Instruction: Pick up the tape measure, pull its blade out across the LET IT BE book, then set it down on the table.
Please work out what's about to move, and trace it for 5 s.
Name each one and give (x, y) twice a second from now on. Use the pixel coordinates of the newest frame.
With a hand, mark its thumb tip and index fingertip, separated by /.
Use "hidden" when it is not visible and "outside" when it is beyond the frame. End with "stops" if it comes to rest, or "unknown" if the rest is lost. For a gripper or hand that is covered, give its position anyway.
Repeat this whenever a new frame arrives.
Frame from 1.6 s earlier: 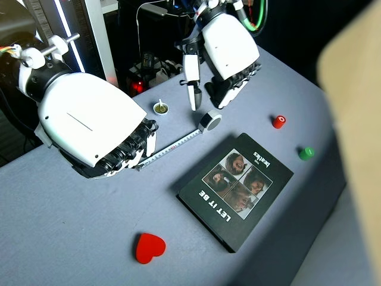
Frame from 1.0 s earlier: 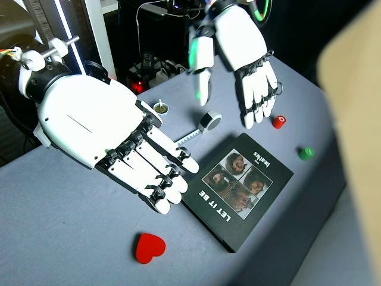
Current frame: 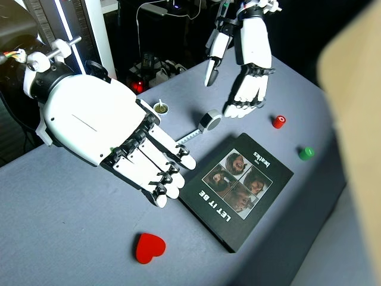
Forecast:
right robot hand: (207, 85)/(226, 116) (210, 89)/(229, 116) (211, 94)/(229, 117) (206, 101)/(223, 121) (206, 105)/(223, 125) (203, 106)/(217, 125) (203, 110)/(217, 128) (201, 114)/(215, 131) (203, 116)/(216, 133) (201, 115)/(213, 130) (197, 115)/(209, 129)

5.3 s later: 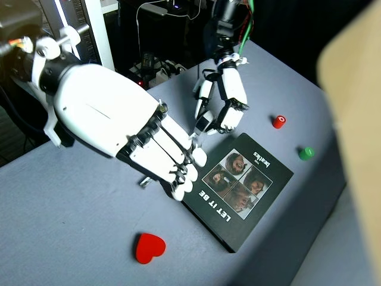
grey tape measure: (204, 122) (238, 121) (269, 120) (286, 117) (287, 116) (288, 116) (283, 117) stops
left robot hand: (173, 125)/(202, 164) (213, 133)/(236, 167) (248, 143)/(267, 172) (262, 158)/(287, 182) (266, 170)/(292, 192) (264, 172)/(285, 191) (257, 173)/(277, 192) (252, 173)/(270, 191) (251, 173)/(267, 189) (249, 173)/(265, 188) (248, 173)/(262, 186)
right robot hand: (196, 118)/(208, 133) (230, 115)/(242, 135) (259, 112)/(272, 135) (275, 110)/(290, 133) (274, 111)/(291, 132) (275, 113)/(292, 130) (271, 113)/(288, 131) stops

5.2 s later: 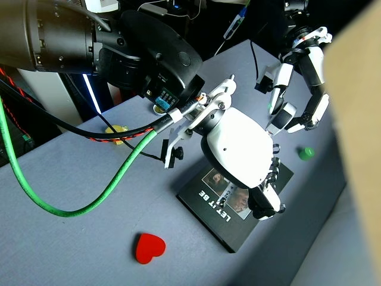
left robot hand: (247, 173)/(261, 186) (245, 174)/(258, 186) (245, 174)/(256, 185) (242, 172)/(250, 181) (236, 174)/(242, 182) (230, 187)/(236, 194) (224, 198)/(230, 205) (217, 210)/(223, 217) (211, 222)/(218, 229) (206, 234)/(213, 241) (197, 251)/(204, 257)

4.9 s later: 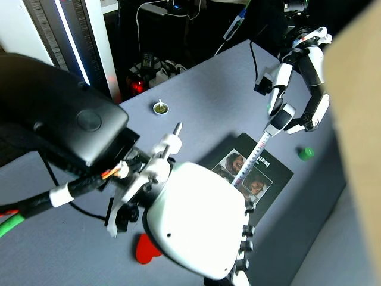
grey tape measure: (280, 119) (282, 119) (282, 119) (282, 119) (282, 119) (281, 119) (279, 118) (282, 119) (289, 120) stops
left robot hand: (199, 246)/(207, 253) (189, 269)/(197, 274) (185, 282)/(193, 285) outside outside outside (205, 219)/(262, 282) (204, 182)/(265, 237) (210, 150)/(264, 191) (206, 147)/(258, 189) (203, 146)/(254, 188)
right robot hand: (270, 114)/(287, 132) (271, 114)/(288, 132) (271, 114)/(289, 132) (271, 114)/(289, 132) (271, 114)/(289, 132) (270, 114)/(288, 132) (270, 113)/(286, 130) (273, 115)/(287, 131) (280, 117)/(294, 132) stops

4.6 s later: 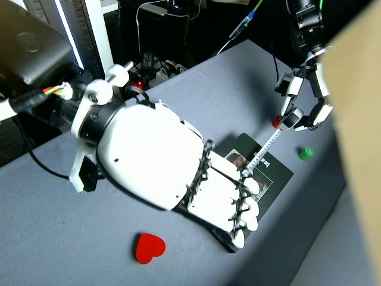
grey tape measure: (291, 119) (288, 120) (286, 121) (283, 121) (281, 121) (271, 119) (255, 115) (240, 112) (237, 114) (239, 118) (242, 124)
left robot hand: (205, 146)/(257, 189) (203, 146)/(253, 188) (201, 147)/(249, 187) (199, 146)/(247, 187) (198, 145)/(244, 185) (197, 143)/(243, 183) (196, 143)/(242, 182) (194, 143)/(241, 181) (194, 143)/(240, 181) stops
right robot hand: (282, 115)/(296, 129) (280, 116)/(293, 131) (277, 117)/(289, 132) (275, 117)/(287, 132) (273, 117)/(284, 132) (263, 114)/(274, 130) (248, 110)/(258, 126) (233, 106)/(242, 122) (230, 109)/(240, 124) (235, 112)/(244, 129) (246, 108)/(268, 134)

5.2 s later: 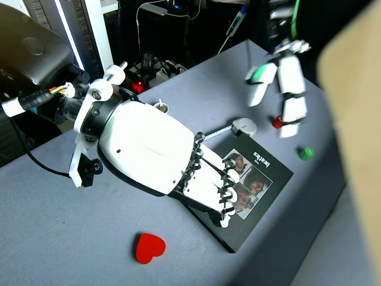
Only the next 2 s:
left robot hand: (193, 143)/(238, 181) (193, 143)/(235, 181) (190, 147)/(218, 178) (184, 155)/(184, 172) (182, 156)/(179, 170)
right robot hand: (251, 105)/(282, 136) (258, 111)/(297, 146) (254, 120)/(288, 140) (237, 130)/(251, 116) (234, 131)/(246, 113)

